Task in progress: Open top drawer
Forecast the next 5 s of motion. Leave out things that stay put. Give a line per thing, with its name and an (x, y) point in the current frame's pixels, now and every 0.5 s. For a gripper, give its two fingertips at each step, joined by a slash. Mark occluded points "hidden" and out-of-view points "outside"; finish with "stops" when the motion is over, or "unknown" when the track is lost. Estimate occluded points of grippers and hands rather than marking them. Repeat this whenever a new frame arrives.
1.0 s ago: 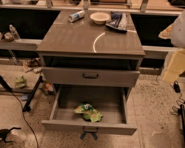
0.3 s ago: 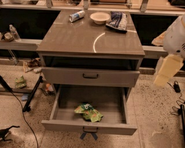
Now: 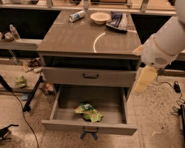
grey top drawer: (90, 72) (90, 72) (90, 72) (90, 72) (90, 72) (90, 72) (90, 72) (90, 73) (90, 76) (90, 77) (90, 78)
robot gripper with yellow fingers: (133, 52)/(137, 92) (114, 60)/(119, 101) (108, 62)/(114, 104) (108, 61)/(110, 97) (107, 62)/(108, 94) (105, 64)/(106, 93) (104, 66)/(105, 92) (103, 71)/(104, 86) (103, 77)/(104, 82) (107, 79)/(108, 82) (110, 80)/(112, 83)

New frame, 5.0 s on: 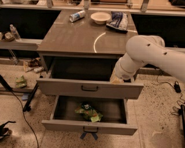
grey top drawer: (90, 78) (90, 79) (90, 79) (90, 79) (90, 79) (90, 79) (90, 79) (89, 83) (88, 88) stops
robot gripper with yellow fingers: (110, 80)/(112, 83) (113, 76)/(114, 81) (111, 75)/(112, 78) (104, 72)/(105, 74) (100, 73)/(102, 75) (99, 76)/(100, 78) (99, 82)/(101, 83) (100, 88)/(102, 90) (101, 96)/(103, 98) (105, 92)/(107, 95) (114, 82)/(115, 85)

